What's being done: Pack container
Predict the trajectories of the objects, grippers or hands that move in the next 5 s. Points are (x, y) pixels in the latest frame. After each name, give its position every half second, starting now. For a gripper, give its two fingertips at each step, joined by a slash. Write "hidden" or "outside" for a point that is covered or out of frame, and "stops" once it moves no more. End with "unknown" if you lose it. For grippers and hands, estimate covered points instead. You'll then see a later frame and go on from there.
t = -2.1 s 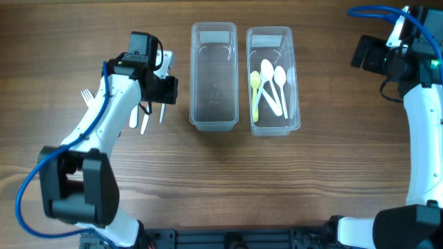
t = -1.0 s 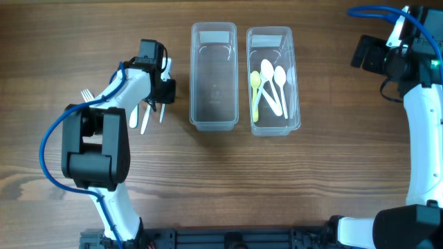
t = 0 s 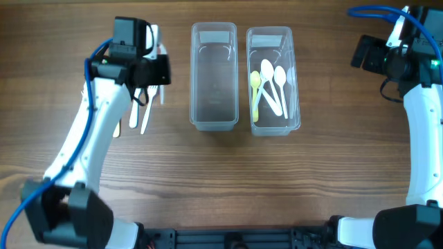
thin white plastic fork: (162, 74) (205, 79) (214, 90) stops
white plastic fork: (149, 107) hidden hidden (149, 107) (149, 107) (150, 106) (153, 105) (155, 102) (150, 96) (173, 74) (210, 77)
robot's left gripper: (163, 69)/(163, 69) (213, 75)/(213, 75) (212, 80)/(217, 80) (196, 72)/(206, 72) (158, 78)/(169, 79) (142, 85)/(156, 85) (148, 96)/(160, 96) (155, 95)/(155, 95) (148, 84)/(149, 84) (186, 69)/(186, 69) (212, 70)/(213, 71)

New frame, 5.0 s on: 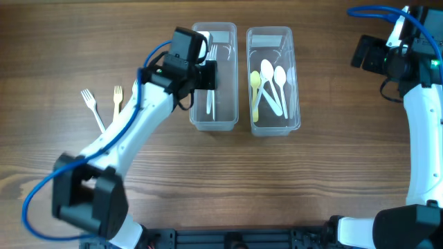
white plastic fork: (210, 77) (215, 94) stops
light blue plastic fork: (135, 103) (135, 103) hidden (135, 103) (135, 103) (137, 101) (147, 91) (157, 80) (177, 77) (204, 79) (217, 83)
robot's left gripper: (212, 70)/(213, 71) (207, 72)/(219, 73) (151, 70)/(172, 70) (120, 84)/(138, 81) (126, 99)/(143, 96) (138, 98)/(141, 98) (142, 100)/(142, 100) (138, 74)/(139, 74) (201, 74)/(202, 74) (215, 71)/(216, 71) (202, 77)/(216, 78)

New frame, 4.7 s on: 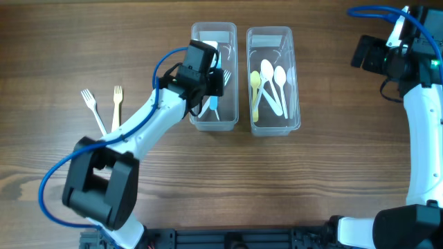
light blue plastic fork: (215, 80) (219, 85) (222, 91) (225, 95) stops
yellow plastic fork: (117, 111) (117, 111) (117, 111) (117, 111) (117, 111) (117, 111) (117, 110) (116, 101) (143, 83) (196, 77) (214, 83)
robot's left gripper: (213, 75)/(219, 76) (178, 70)/(193, 70) (100, 92)/(118, 85) (101, 101)/(117, 94) (108, 103)/(123, 96) (103, 107)/(120, 99) (117, 105)/(118, 105) (118, 109)/(119, 108) (135, 72)/(136, 72) (208, 71)/(209, 71) (212, 76)/(218, 76)

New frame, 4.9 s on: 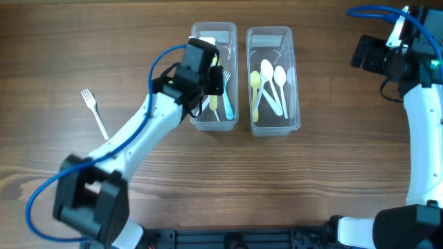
yellow plastic fork: (214, 80) (213, 95) (213, 101) stops
white plastic fork: (94, 112) (94, 112) (94, 112) (94, 112) (94, 112) (94, 112) (94, 112) (96, 113) (97, 113) (101, 76) (175, 65)
robot's left gripper: (214, 73)/(216, 74) (201, 76)/(216, 76) (109, 86)/(127, 78) (74, 106)/(89, 95) (87, 114)/(101, 104) (89, 115)/(102, 105) (92, 121)/(107, 110) (95, 115)/(102, 110) (99, 113)/(99, 113) (99, 79)/(100, 79) (181, 66)/(182, 66)

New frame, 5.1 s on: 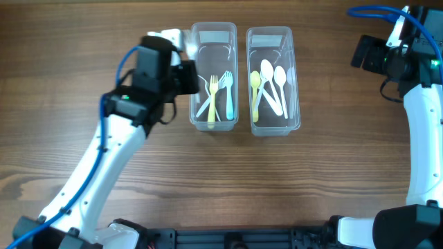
white plastic fork: (193, 65) (216, 73) (223, 94) stops
robot's left gripper: (194, 68)/(194, 68) (215, 73)/(217, 73) (204, 73)/(223, 73) (133, 51)/(171, 43) (108, 55)/(145, 42) stops
robot's right gripper: (360, 50)/(400, 59) (360, 50)/(400, 59) (360, 50)/(400, 59) (360, 50)/(400, 59) (360, 50)/(400, 59) (361, 47)/(402, 57) (382, 68)/(442, 71) (409, 127)/outside (352, 125)/(397, 124) (324, 124)/(361, 123) (313, 127)/(347, 126)

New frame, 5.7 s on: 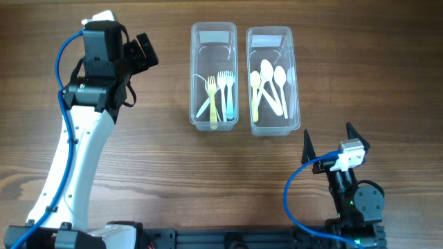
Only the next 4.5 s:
robot's left gripper: (108, 55)/(145, 42) (108, 55)/(145, 42) (108, 55)/(145, 42) (65, 61)/(111, 45) (32, 156)/(84, 146) (77, 158)/(120, 152) (103, 143)/(139, 138) (114, 138)/(148, 133) (113, 139)/(147, 133) (109, 136)/(148, 133)

